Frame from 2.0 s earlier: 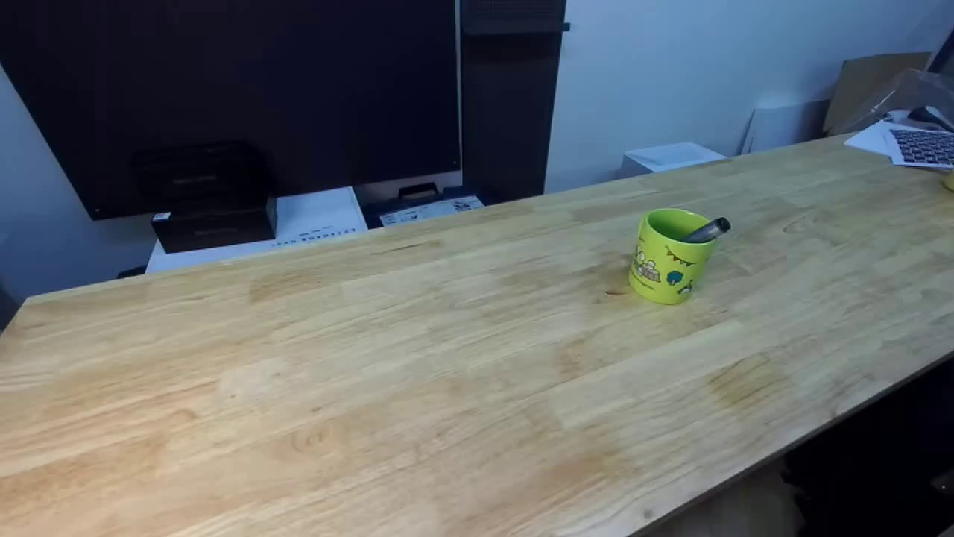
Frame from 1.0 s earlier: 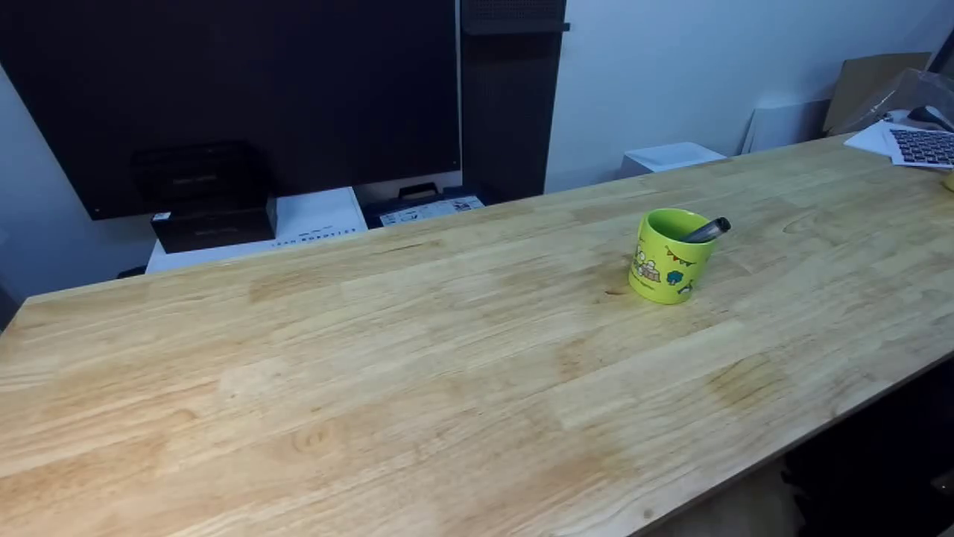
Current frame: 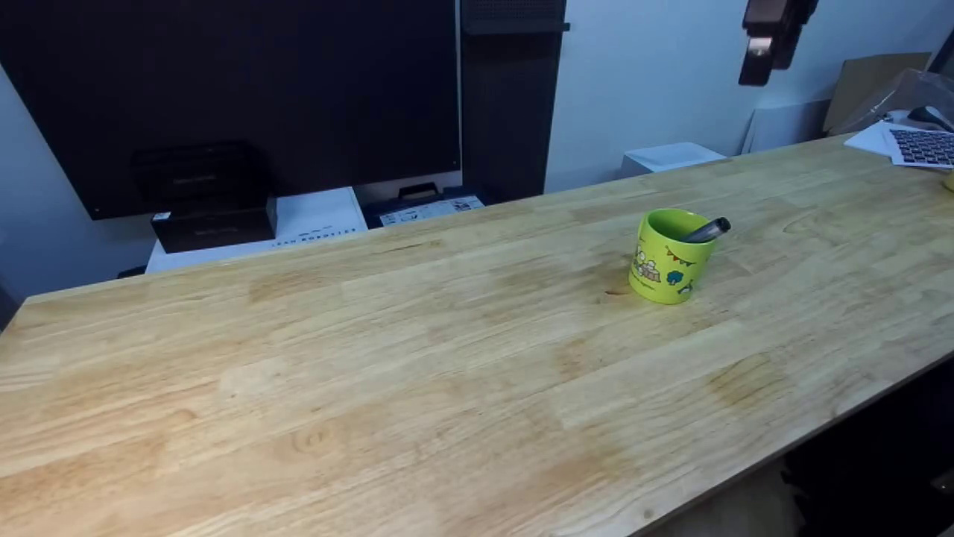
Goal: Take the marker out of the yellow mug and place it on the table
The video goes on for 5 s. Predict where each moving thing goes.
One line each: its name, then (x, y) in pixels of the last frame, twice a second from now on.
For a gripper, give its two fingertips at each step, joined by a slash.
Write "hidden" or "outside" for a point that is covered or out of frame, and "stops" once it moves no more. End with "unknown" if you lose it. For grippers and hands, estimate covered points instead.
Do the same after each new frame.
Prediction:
gripper: (775, 68)/(753, 84) (783, 93)/(771, 120) (726, 99)/(704, 136) (750, 183)/(722, 216) (764, 196)/(735, 228) (769, 229)/(746, 253) (738, 230)/(731, 238) (726, 220)/(715, 231) (732, 194)/(708, 220) (742, 170)/(716, 197) (740, 187)/(717, 215)

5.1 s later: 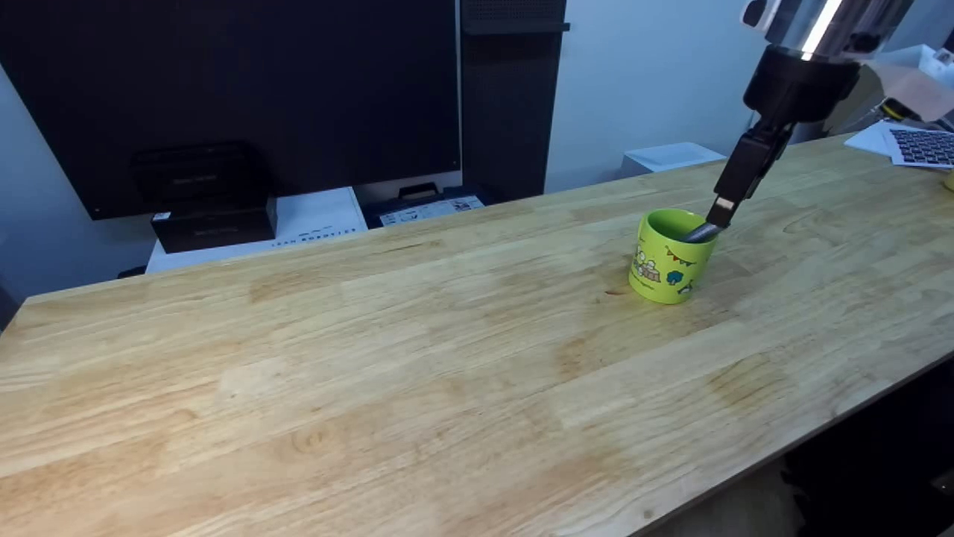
grey marker with black cap: (690, 240) (690, 240) (690, 239) (691, 205) (753, 123) (808, 69) (787, 116) (746, 167) (747, 157) (763, 158) (743, 197)
gripper: (741, 193)/(718, 221) (732, 223)/(721, 237) (727, 228)/(722, 235) (721, 192)/(717, 199) (770, 80)/(764, 87) (874, 14)/(864, 22) (831, 87)/(822, 95) (770, 150)/(761, 157) (783, 128)/(774, 136) (799, 135)/(790, 143) (771, 174)/(763, 183)

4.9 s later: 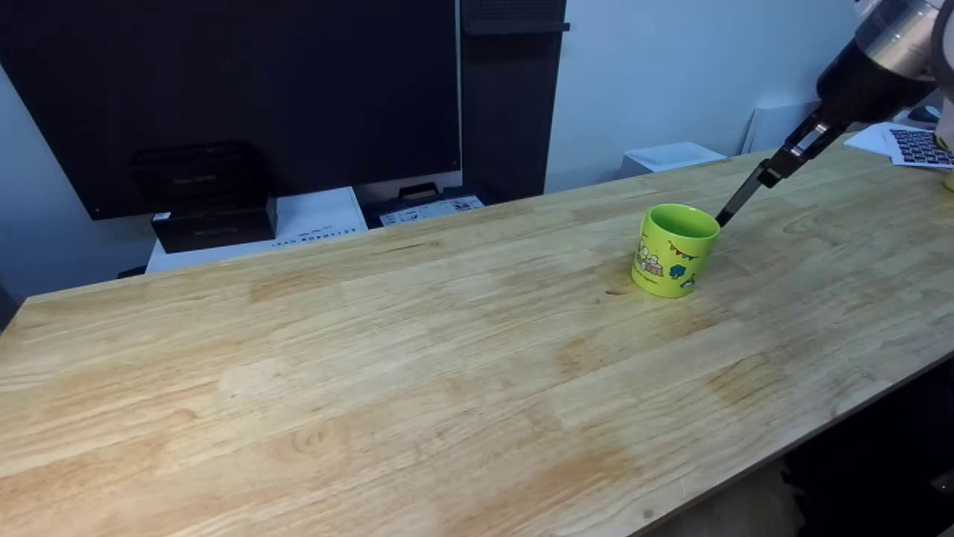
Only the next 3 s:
grey marker with black cap: (744, 194) (737, 218) (737, 228) (744, 244) (748, 263) (747, 274) (747, 280)
gripper: (775, 171)/(766, 180) (766, 193)/(758, 202) (770, 207)/(762, 216) (785, 239)/(778, 248) (804, 275)/(798, 285) (805, 278)/(797, 291) (811, 258)/(790, 292)

